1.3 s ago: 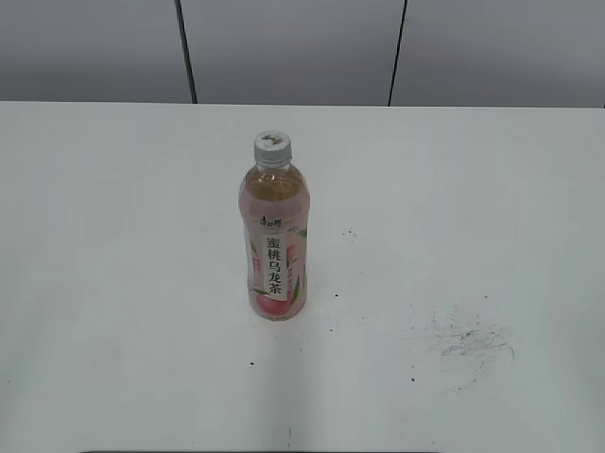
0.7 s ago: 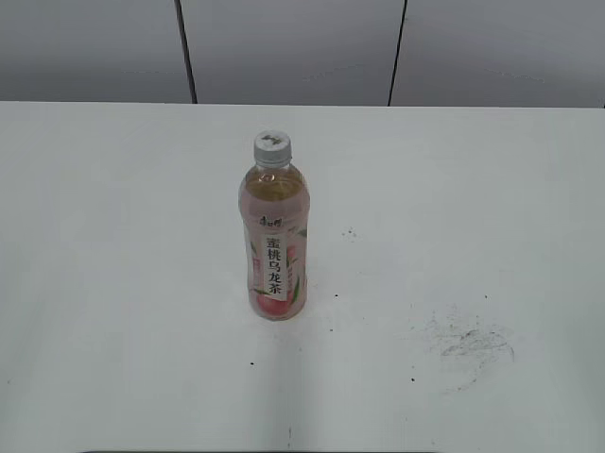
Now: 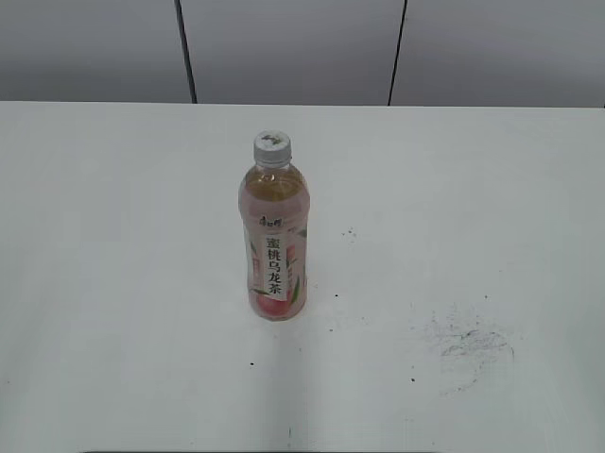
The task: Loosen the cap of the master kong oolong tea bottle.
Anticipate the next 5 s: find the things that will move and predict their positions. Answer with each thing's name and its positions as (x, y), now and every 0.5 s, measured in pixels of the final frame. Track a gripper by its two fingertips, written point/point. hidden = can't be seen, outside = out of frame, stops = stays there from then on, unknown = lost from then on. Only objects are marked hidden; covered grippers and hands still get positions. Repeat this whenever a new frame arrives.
robot's left gripper: outside outside outside outside (62, 80)/(98, 84) (109, 125)/(153, 133) (181, 206)/(211, 239) (206, 172)/(238, 204) (255, 178)/(284, 212) (290, 179)/(318, 211) (296, 184)/(317, 210)

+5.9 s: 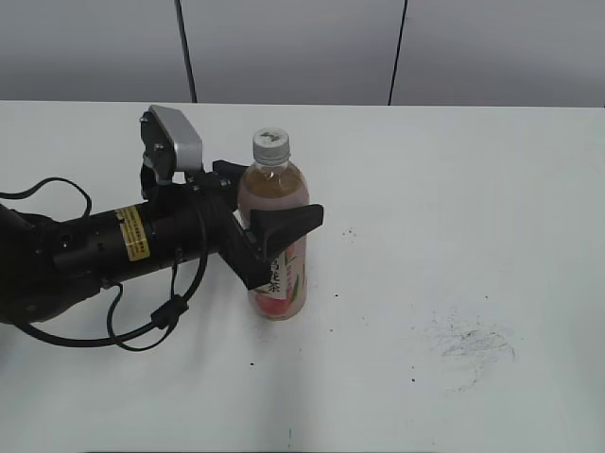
robot's right gripper: outside outside (503, 82)/(541, 58) (329, 93)/(354, 66) (266, 105)/(318, 82) (233, 121)/(284, 103) (246, 127)/(293, 110) (251, 137)/(296, 122) (253, 137)/(295, 123) (259, 154)/(300, 138) (260, 154)/(300, 139)

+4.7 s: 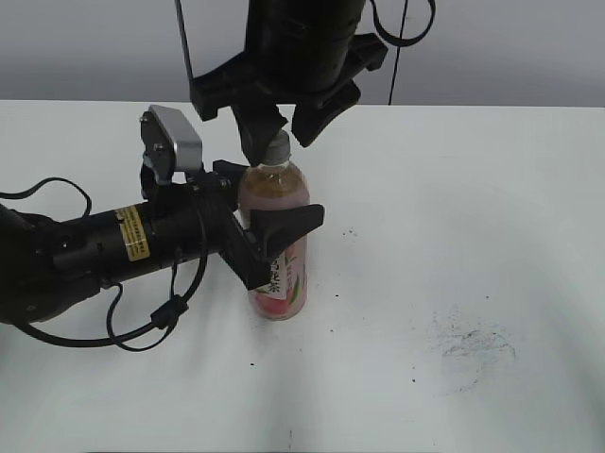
robot's right gripper: (259, 154)/(300, 138) (259, 155)/(299, 139) (258, 158)/(298, 142) (264, 155)/(291, 145) (269, 160)/(284, 140) (276, 162)/(276, 137) (282, 161)/(257, 141) (282, 163)/(250, 142) (249, 174)/(279, 135) (250, 155)/(295, 144) (263, 158)/(282, 141)

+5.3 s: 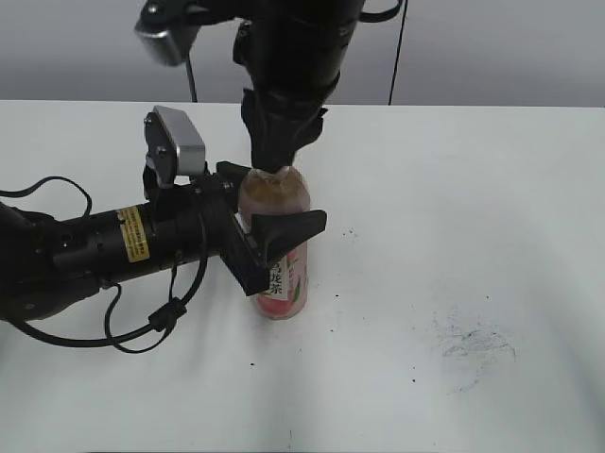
robot's right gripper: (269, 163)/(271, 138) (280, 159)/(249, 146) (273, 169)/(233, 143) (238, 169)/(280, 134) (250, 152)/(294, 139) (260, 155)/(281, 139) (273, 163)/(258, 139) (279, 157)/(246, 147) (278, 162)/(239, 146) (246, 176)/(258, 129) (249, 151)/(295, 135)

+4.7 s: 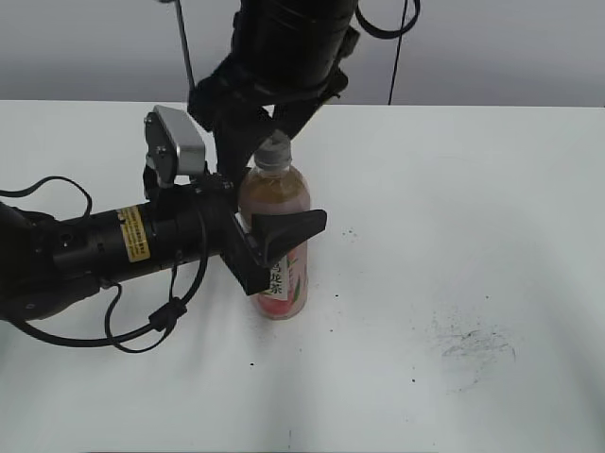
robot's right gripper: (236, 162)/(281, 135) (253, 149)/(291, 136) (262, 153)/(279, 134) (270, 157)/(253, 133) (262, 148)/(254, 144) (258, 167)/(236, 129) (237, 134)/(275, 113) (242, 147)/(285, 131) (258, 155)/(284, 143) (255, 153)/(293, 135) (255, 150)/(282, 137)

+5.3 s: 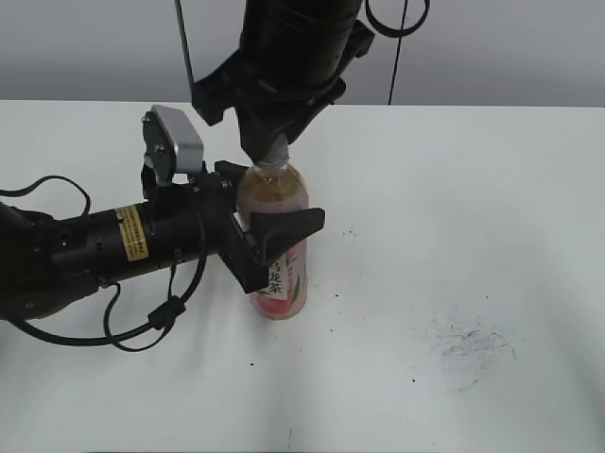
robot's right gripper: (257, 152)/(281, 138) (270, 157)/(268, 132) (282, 152)/(253, 136) (283, 146)/(250, 143) (283, 156)/(245, 135) (256, 164)/(270, 129) (241, 153)/(284, 139) (259, 148)/(285, 137) (268, 156)/(271, 132) (281, 153)/(253, 136) (283, 147)/(250, 142)

